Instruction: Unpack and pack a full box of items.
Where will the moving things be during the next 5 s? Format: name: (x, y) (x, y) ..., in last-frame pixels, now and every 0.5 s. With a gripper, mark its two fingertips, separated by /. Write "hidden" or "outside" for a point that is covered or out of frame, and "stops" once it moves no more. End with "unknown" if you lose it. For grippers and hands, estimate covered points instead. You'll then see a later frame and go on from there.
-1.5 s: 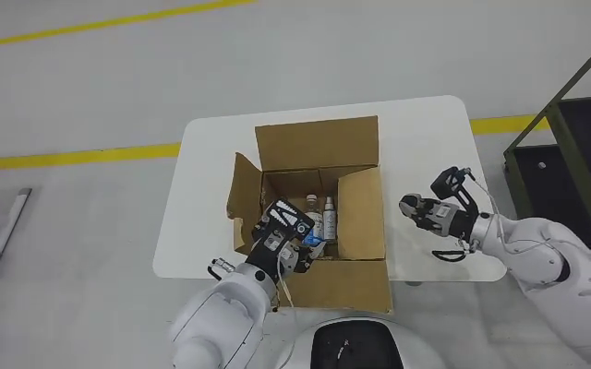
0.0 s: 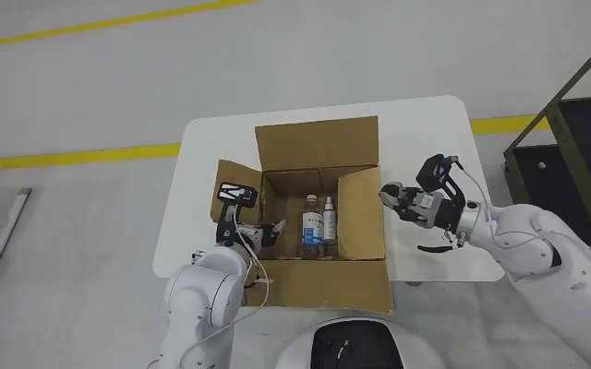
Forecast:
robot's left gripper: (232, 212)/(288, 223) (290, 205)/(348, 231) (324, 221)/(380, 251) (340, 226)/(392, 243) (329, 223)/(368, 211) (329, 232)/(367, 218) (339, 237)/(373, 220) (348, 219)/(379, 201) (392, 224)/(439, 220) stops
robot's right gripper: (378, 194)/(378, 193) (402, 184)/(403, 184) (408, 195)/(409, 195) (403, 199)/(404, 199) (399, 204)/(399, 204) (389, 212)/(389, 212) (377, 220)/(377, 220) (389, 201)/(402, 191) (431, 188)/(458, 177) (436, 171)/(459, 159) (414, 177)/(422, 173)

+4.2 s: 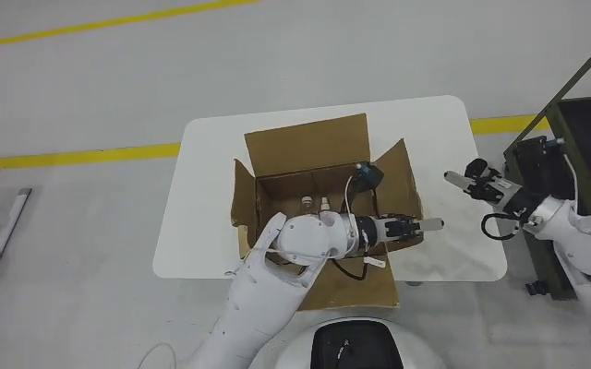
cardboard box: (320, 212) (320, 212) (320, 212) (326, 212) (334, 211) stops
clear bottle with blue label: (310, 229) (310, 229) (310, 229) (315, 228) (320, 226) (320, 226) (320, 226) (320, 226) (320, 226) (320, 225) (319, 219)
small white spray bottle: (328, 221) (328, 221) (328, 221) (332, 220) (338, 220) stops
robot's left gripper: (396, 227)/(444, 224) (394, 228)/(442, 224) (390, 229)/(438, 225) (353, 205)/(401, 204) (298, 212)/(349, 212) (299, 213)/(350, 214) (286, 218)/(337, 223) (290, 221)/(339, 229) (288, 221)/(336, 227) stops
robot's right gripper: (445, 176)/(470, 168) (421, 174)/(438, 165) (419, 176)/(421, 175) (425, 173)/(425, 173) (435, 178)/(435, 178) (417, 194)/(442, 187) (412, 192)/(425, 188) (416, 190)/(417, 190) stops

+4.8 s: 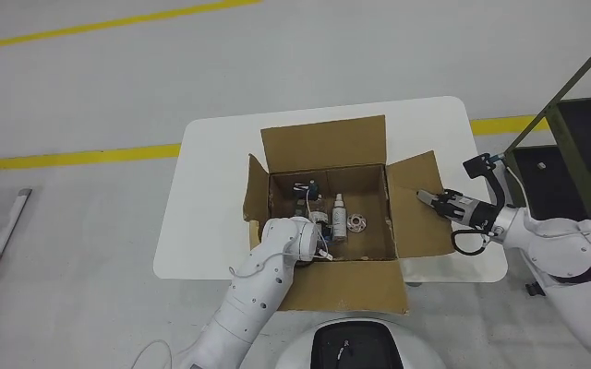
cardboard box: (335, 213) (339, 208) (342, 202) stops
clear bottle with blue label: (319, 225) (319, 211) (318, 197) (304, 182) (272, 173) (252, 181) (240, 192) (230, 205) (229, 223) (228, 236) (227, 239)
small white spray bottle: (339, 219) (340, 214) (342, 209) stops
round metal flange: (356, 223) (361, 219) (366, 215) stops
robot's left gripper: (293, 222)/(334, 228) (292, 223)/(332, 228) (305, 211)/(327, 214) (296, 178)/(322, 178) (260, 174)/(286, 172) (240, 180)/(265, 176) (237, 164)/(263, 158) (216, 214)/(242, 212) (215, 230)/(240, 230) (206, 232)/(230, 235) (213, 233)/(236, 237)
robot's right gripper: (417, 193)/(417, 193) (417, 194)/(417, 194) (430, 184)/(430, 184) (441, 173)/(464, 165) (419, 182)/(447, 154) (422, 175)/(422, 175) (415, 167)/(416, 167) (403, 174)/(403, 173) stops

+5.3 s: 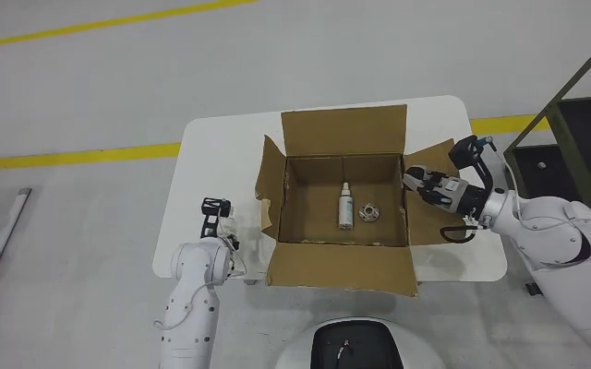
robot's left gripper: (213, 236)/(235, 239) (209, 236)/(248, 241) (196, 211)/(248, 229) (195, 152)/(259, 174) (291, 169)/(292, 169) (265, 178)/(265, 178) (260, 171)/(267, 175) (216, 134)/(280, 165) stops
robot's right gripper: (401, 177)/(402, 177) (400, 177)/(401, 176) (399, 177)/(400, 176) (396, 178)/(397, 177) (400, 179)/(400, 179) (396, 183)/(397, 183) (380, 188)/(380, 188) (361, 197)/(361, 196) (361, 197)/(361, 197) (345, 199)/(346, 199) (342, 199)/(343, 199)

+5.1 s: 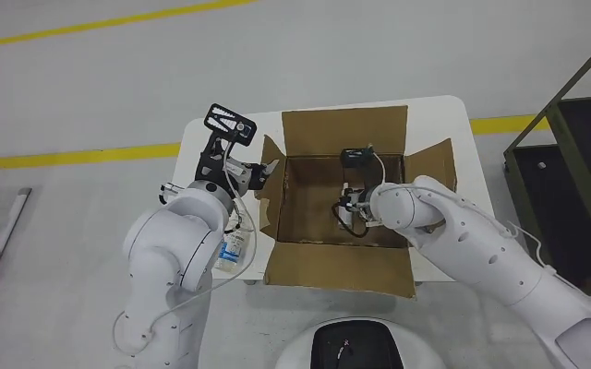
small white spray bottle: (345, 207) (345, 207) (345, 207) hidden hidden hidden hidden hidden hidden (362, 191) (354, 197)
robot's right gripper: (343, 200)/(343, 200) (343, 203)/(344, 203) (345, 199)/(345, 199) (331, 198)/(358, 200) (333, 200)/(361, 202) (332, 207)/(359, 209) (331, 210)/(360, 212) (338, 212)/(354, 214) (326, 204)/(340, 205) (354, 196)/(368, 198) (347, 202)/(361, 203)

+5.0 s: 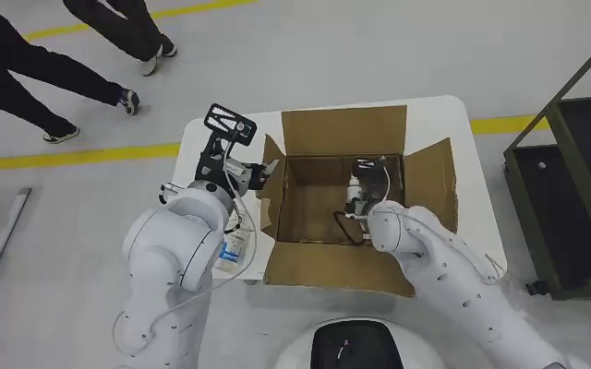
small white spray bottle: (354, 197) hidden hidden hidden hidden hidden (361, 180) (374, 176) (438, 173) (502, 191) (477, 219)
robot's right gripper: (347, 202)/(361, 203) (333, 209)/(346, 209) (323, 202)/(352, 202) (319, 205)/(353, 205) (324, 206)/(347, 206) (321, 201)/(332, 201) (342, 184)/(354, 186) (371, 176)/(379, 179) (423, 150)/(428, 154) (516, 198)/(530, 203) (450, 232)/(465, 231)

